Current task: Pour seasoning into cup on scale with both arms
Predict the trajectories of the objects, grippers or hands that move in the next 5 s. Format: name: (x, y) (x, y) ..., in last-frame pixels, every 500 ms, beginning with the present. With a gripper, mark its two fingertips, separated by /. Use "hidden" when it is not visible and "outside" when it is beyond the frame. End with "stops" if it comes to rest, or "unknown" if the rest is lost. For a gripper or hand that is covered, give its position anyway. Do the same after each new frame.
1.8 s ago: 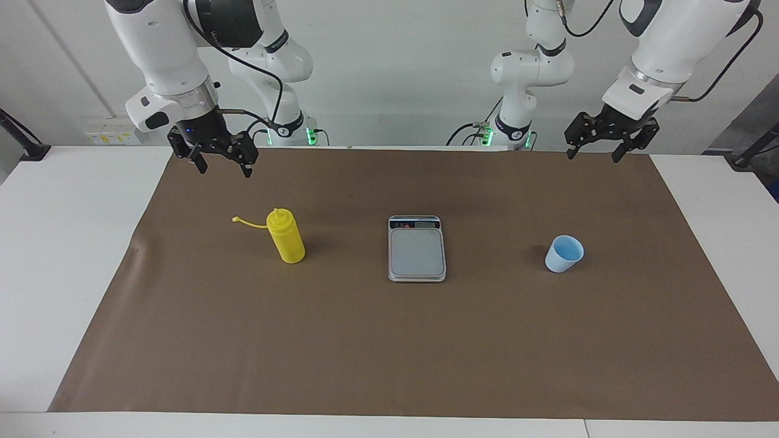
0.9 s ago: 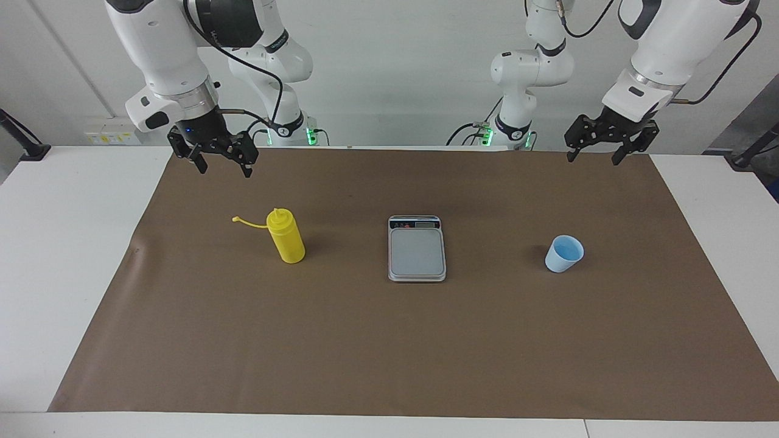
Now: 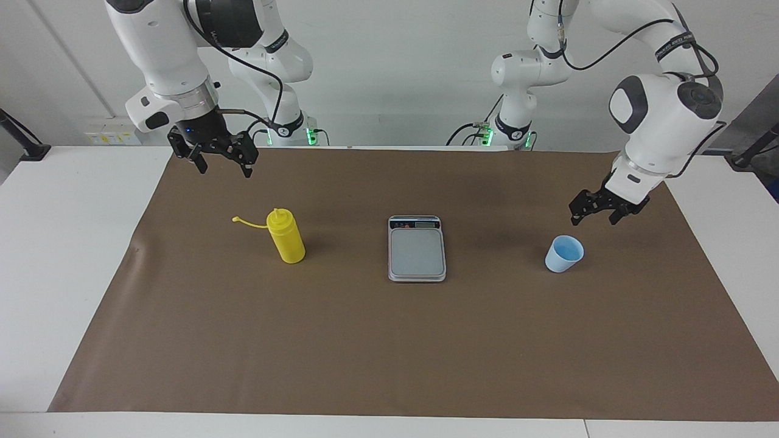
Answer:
blue cup: (564, 253) (564, 253) (564, 253) (564, 253) (568, 250) (560, 239) (503, 228) (440, 223) (415, 222) (412, 228) (415, 234)
robot's left gripper: (578, 222)/(613, 221) (575, 240)/(608, 237) (565, 252)/(596, 248) (569, 255)/(587, 253) (579, 255)/(581, 254) (584, 238)/(585, 238) (514, 228)/(515, 228) (445, 223)/(446, 222) (425, 221)/(427, 221) (424, 231)/(425, 231) (426, 234)/(427, 234)

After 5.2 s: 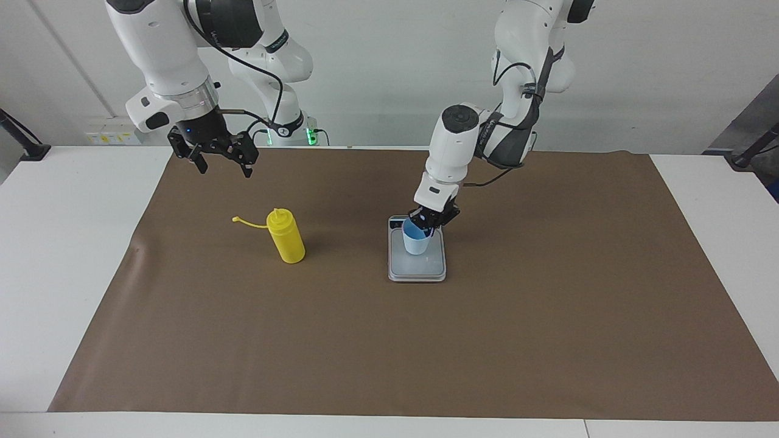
robot's left gripper: (427, 236)/(429, 236) (433, 240)/(434, 240) (427, 243)/(448, 239) (469, 222)/(504, 217) (523, 200)/(562, 198) (560, 187)/(600, 187) (581, 163)/(622, 164) (589, 155)/(631, 157) (585, 156)/(627, 158) stops
robot's right gripper: (206, 170)/(248, 174) (206, 170)/(248, 174) (206, 170)/(248, 174) (206, 170)/(248, 174) (206, 170)/(248, 174) (204, 169)/(246, 173) (205, 197)/(244, 185) (227, 222)/(255, 199) (247, 243)/(269, 217) (269, 246)/(289, 218) (284, 251)/(303, 224)

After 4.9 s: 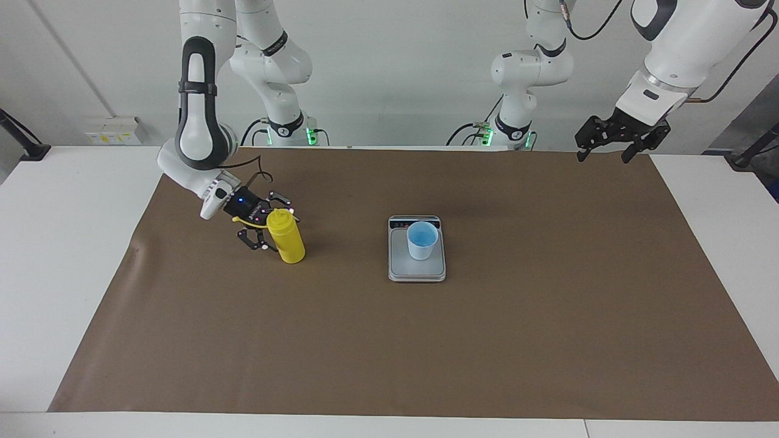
yellow squeeze bottle: (286, 236) (291, 239) (309, 242) (341, 242) (364, 242) (364, 238) (365, 236) (366, 238) (368, 240) (371, 238) (375, 236)
robot's right gripper: (280, 251)/(299, 223) (289, 251)/(305, 228) (313, 256)/(325, 239) (350, 254)/(363, 239) (369, 255)/(379, 241) (374, 248)/(381, 236) (372, 246)/(375, 236) (373, 248)/(370, 240) (378, 248)/(371, 241) stops

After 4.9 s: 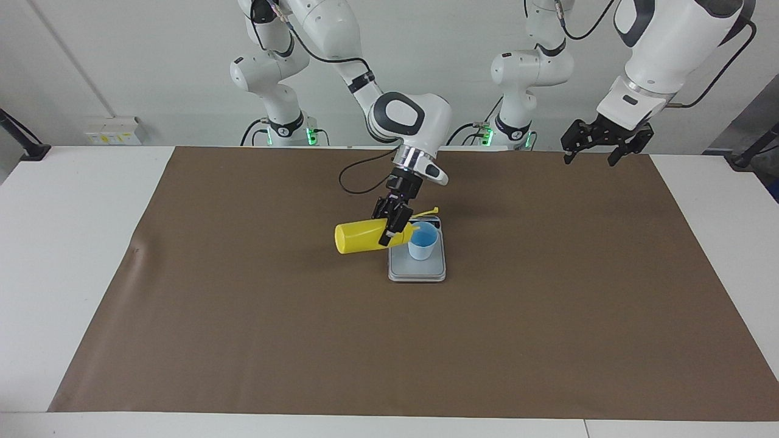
yellow squeeze bottle: (375, 236) (376, 236) (376, 236) (371, 236) (361, 234) (347, 230) (329, 232) (303, 240) (275, 244) (254, 242) (258, 246)
robot's right gripper: (383, 246)/(375, 241) (385, 246)/(377, 243) (385, 246)/(377, 243) (383, 248)/(378, 244) (370, 244)/(371, 239) (348, 243)/(356, 236) (329, 244)/(343, 235) (302, 255)/(317, 242) (269, 262)/(283, 247) (255, 253)/(267, 237) (262, 256)/(274, 240)

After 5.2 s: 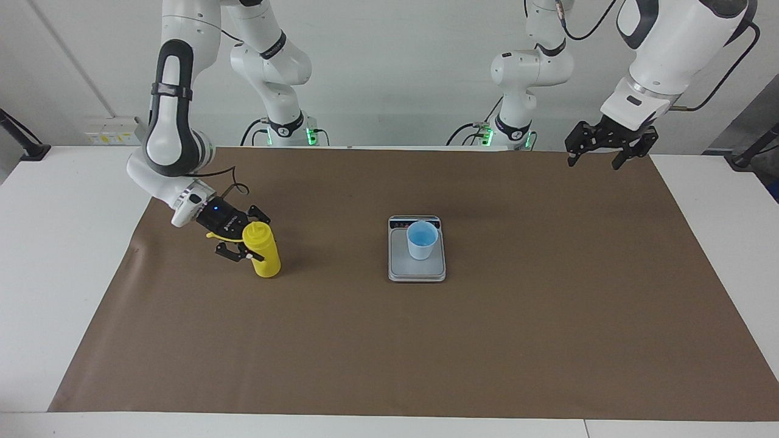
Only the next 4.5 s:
robot's right gripper: (265, 260)/(277, 245) (258, 266)/(278, 239) (249, 263)/(268, 236) (217, 263)/(238, 238) (197, 256)/(221, 231) (188, 232)/(218, 208) (208, 205)/(247, 188) (197, 185)/(243, 177) (192, 178)/(239, 176) (203, 174)/(248, 171)

